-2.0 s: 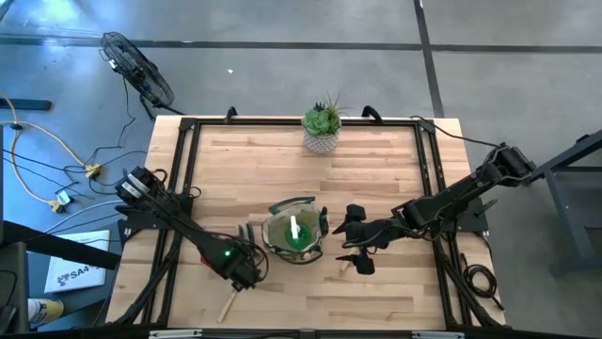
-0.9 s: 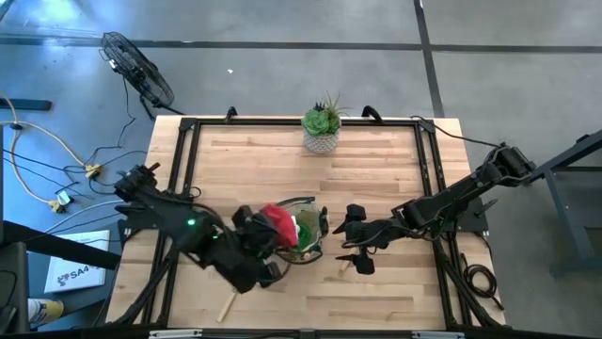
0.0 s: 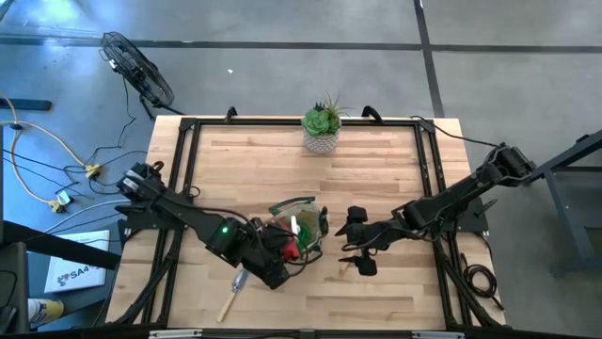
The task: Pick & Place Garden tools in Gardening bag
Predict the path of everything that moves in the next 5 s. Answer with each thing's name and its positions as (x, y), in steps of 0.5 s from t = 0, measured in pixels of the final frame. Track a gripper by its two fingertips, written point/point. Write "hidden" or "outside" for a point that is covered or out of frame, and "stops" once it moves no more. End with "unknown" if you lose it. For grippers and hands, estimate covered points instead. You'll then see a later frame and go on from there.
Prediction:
robot's left gripper: (283, 252)/(283, 252) (284, 248)/(284, 249) (285, 257)/(285, 257) (282, 243)/(283, 247) (276, 236)/(277, 240) (258, 216)/(260, 221) (244, 222)/(246, 227) (241, 229)/(242, 234) (248, 212)/(248, 217) (250, 197)/(250, 201) (258, 192)/(258, 196)
robot's right gripper: (338, 260)/(335, 237) (339, 260)/(335, 237) (339, 260)/(336, 237) (338, 258)/(336, 235) (337, 254)/(335, 231) (338, 248)/(338, 224) (343, 261)/(341, 238) (340, 275)/(335, 254) (344, 285)/(335, 265) (333, 295)/(325, 273) (320, 301)/(315, 280)

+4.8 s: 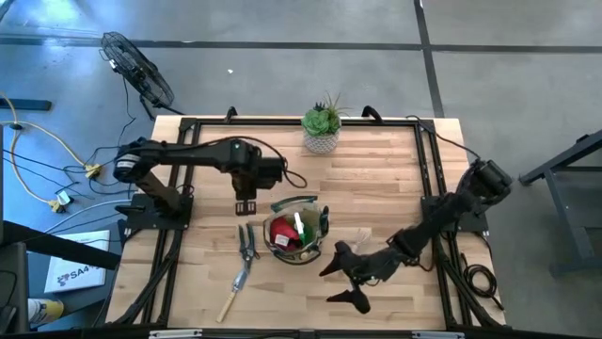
red gardening gloves: (283, 233) (283, 233) (284, 233) (288, 235) (293, 238) (297, 241) (300, 237) stops
robot's left gripper: (249, 191)/(249, 195) (266, 193)/(266, 196) (269, 182)/(269, 185) (279, 199)/(278, 202) (278, 217)/(277, 220) (282, 229)/(280, 232) (282, 231)/(281, 234) (281, 232)/(281, 235) (274, 234)/(274, 237) (259, 225)/(259, 228) (248, 225)/(248, 229)
robot's right gripper: (326, 300)/(320, 277) (317, 295)/(313, 276) (312, 280)/(311, 262) (305, 259)/(308, 242) (306, 255)/(309, 238) (309, 243)/(315, 226) (313, 236)/(319, 219) (319, 247)/(325, 230) (324, 249)/(329, 232) (327, 259)/(332, 242) (343, 287)/(341, 268)

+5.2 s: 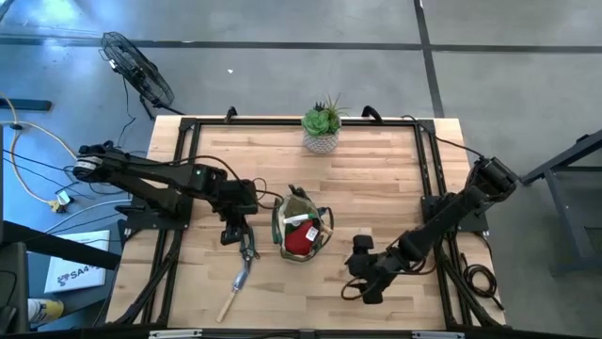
wooden-handled hand rake: (354, 251) (354, 251) (354, 251) (354, 251) hidden hidden hidden hidden (310, 266) stops
robot's left gripper: (247, 229)/(247, 233) (246, 238)/(245, 242) (249, 233)/(248, 238) (253, 229)/(253, 234) (253, 228)/(253, 233) (252, 229)/(252, 233) (257, 244)/(256, 248) (268, 269)/(265, 274) (289, 262)/(287, 268) (292, 255)/(291, 261) (291, 255)/(290, 261)
robot's right gripper: (348, 285)/(345, 265) (357, 280)/(352, 261) (353, 270)/(349, 251) (353, 270)/(349, 251) (353, 266)/(352, 249) (352, 257)/(352, 254) (348, 271)/(348, 267) (323, 281)/(323, 277) (304, 271)/(303, 267) stops

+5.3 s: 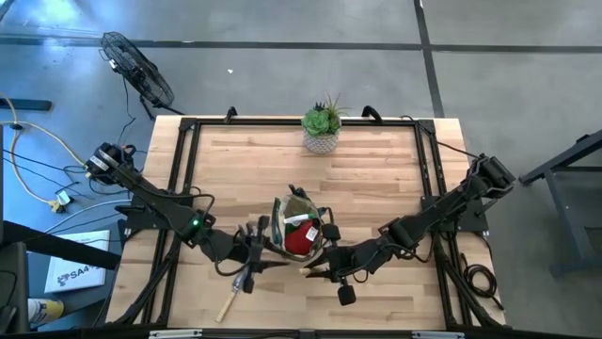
wooden-handled hand rake: (309, 266) (308, 265) (306, 263) (305, 262) (304, 261) (302, 261) (296, 262) (297, 262) (297, 257) (282, 248) (266, 231)
robot's left gripper: (291, 258)/(289, 264) (292, 259)/(285, 279) (297, 249)/(292, 270) (305, 247)/(302, 267) (307, 254)/(302, 275) (308, 255)/(303, 274) (307, 261)/(306, 267) (310, 262)/(308, 268) (307, 258)/(305, 263) (282, 246)/(281, 251) (265, 229)/(266, 234)
robot's right gripper: (306, 275)/(306, 271) (306, 274)/(305, 270) (303, 268)/(302, 264) (303, 268)/(302, 264) (303, 267)/(302, 263) (303, 266)/(302, 262) (303, 266)/(302, 262) (304, 266)/(303, 262) (306, 278)/(303, 255) (321, 301)/(313, 274) (319, 297)/(312, 271)

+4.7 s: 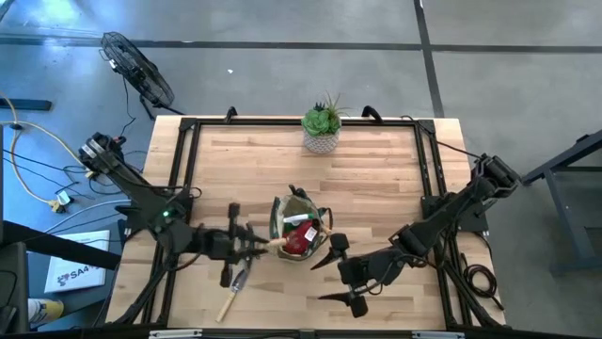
wooden-handled hand rake: (272, 244) (262, 222) (256, 218) (261, 224) (259, 224) (259, 224) (259, 225) (260, 227) stops
robot's left gripper: (271, 243)/(271, 249) (264, 223)/(264, 228) (261, 214)/(262, 219) (261, 222)/(262, 228) (260, 229)/(260, 234) (258, 227)/(258, 232) (253, 226)/(252, 231) (253, 227)/(252, 232) stops
robot's right gripper: (319, 298)/(312, 271) (319, 296)/(312, 270) (317, 292)/(311, 266) (318, 292)/(312, 266) (316, 289)/(311, 264) (315, 288)/(310, 262) (312, 271)/(310, 250) (310, 269)/(307, 251) (301, 270)/(297, 252) (299, 265)/(295, 248) (301, 263)/(297, 245)

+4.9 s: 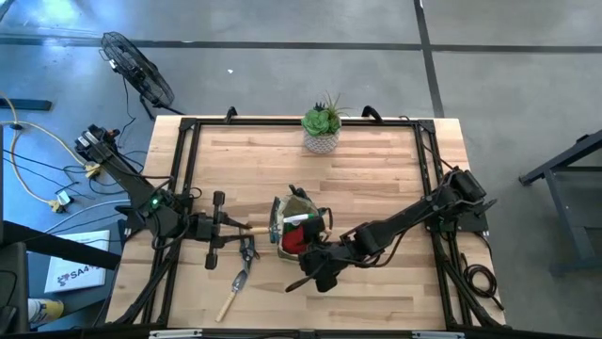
red gardening gloves: (297, 238) (297, 238) (300, 238) (308, 239) (311, 239) stops
wooden-handled hand rake: (261, 231) (261, 231) (260, 231) (260, 232) (263, 230) (267, 227) (267, 226) (267, 226) (266, 224) (269, 221) (267, 218)
robot's left gripper: (252, 230)/(252, 236) (252, 230)/(252, 236) (252, 231)/(252, 237) (252, 232)/(251, 238) (257, 227)/(257, 232) (260, 226)/(261, 231) (259, 222)/(259, 227) (256, 225)/(256, 230) (251, 221)/(250, 226) (253, 219)/(253, 224) (252, 215)/(251, 219)
robot's right gripper: (300, 263)/(297, 245) (302, 268)/(298, 250) (302, 267)/(298, 250) (307, 262)/(305, 252) (310, 257)/(310, 257) stops

